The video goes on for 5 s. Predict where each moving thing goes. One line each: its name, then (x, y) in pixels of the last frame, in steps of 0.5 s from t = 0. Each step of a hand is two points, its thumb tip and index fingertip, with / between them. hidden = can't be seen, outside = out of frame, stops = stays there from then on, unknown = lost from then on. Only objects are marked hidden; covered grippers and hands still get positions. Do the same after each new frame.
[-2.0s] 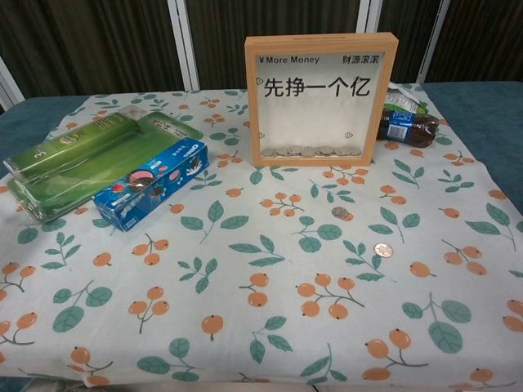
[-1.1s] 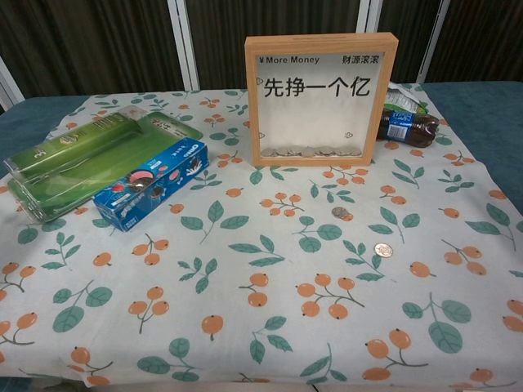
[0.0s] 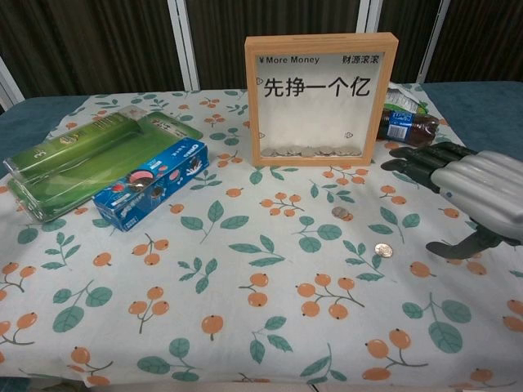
shiny silver coin: (383, 250) (383, 250) (383, 250) (383, 250) (385, 251) (394, 257) (395, 258) (395, 256) (393, 250) (400, 199) (422, 40)
right robot hand: (428, 247)/(383, 167) (408, 270)/(378, 225) (399, 272)/(378, 237) (396, 267)/(378, 241) (395, 265)/(379, 248) (393, 263)/(389, 255) (393, 263)/(382, 246) (392, 260)/(387, 246) (391, 252)/(391, 246) (400, 200)/(400, 193) (427, 40)/(427, 29)

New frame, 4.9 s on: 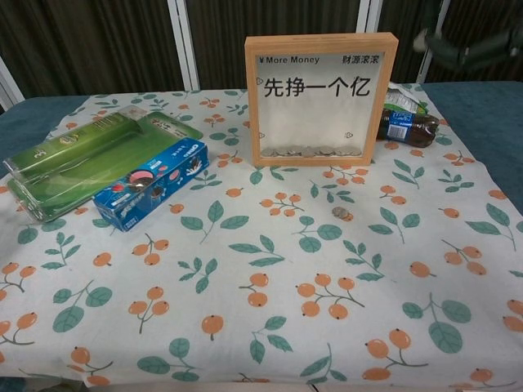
shiny silver coin: (422, 40) hidden (349, 7) (335, 28) (331, 34) (338, 108) (342, 151) stops
right robot hand: (427, 40)/(427, 29) outside (350, 9)/(346, 2) (338, 30)/(335, 22) (333, 35)/(328, 25) (361, 16)/(354, 10) outside (459, 185)/(423, 120) (419, 206)/(380, 134) (378, 228)/(336, 153) (364, 230)/(330, 171)

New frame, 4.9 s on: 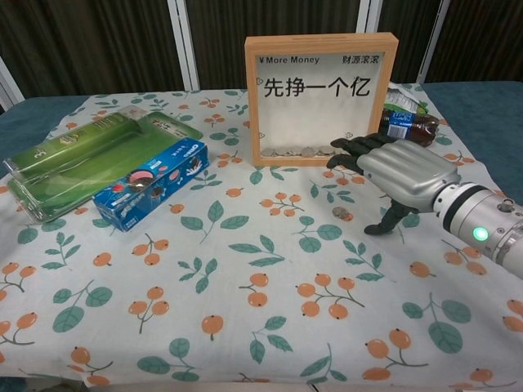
right robot hand: (367, 230)/(329, 166) (355, 229)/(333, 191) (352, 226)/(335, 200) (349, 223)/(337, 207) (348, 220)/(336, 208) (346, 219)/(342, 211) (344, 221)/(337, 206) (343, 215)/(338, 204) (342, 206)/(341, 200) outside outside

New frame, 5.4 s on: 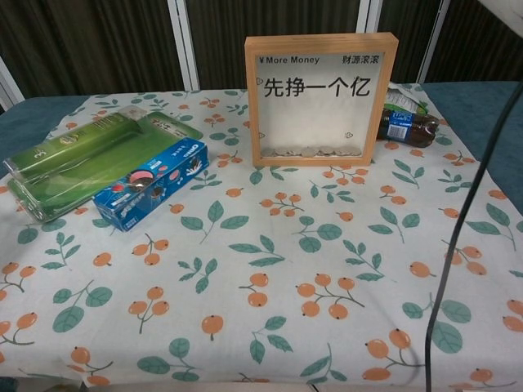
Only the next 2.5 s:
dull silver coin: hidden (330, 10) (328, 27) (326, 82) (321, 153) (321, 153)
right robot hand: outside (333, 12)/(330, 3) (333, 31)/(328, 20) (347, 25)/(341, 15) (368, 6)/(360, 0) outside

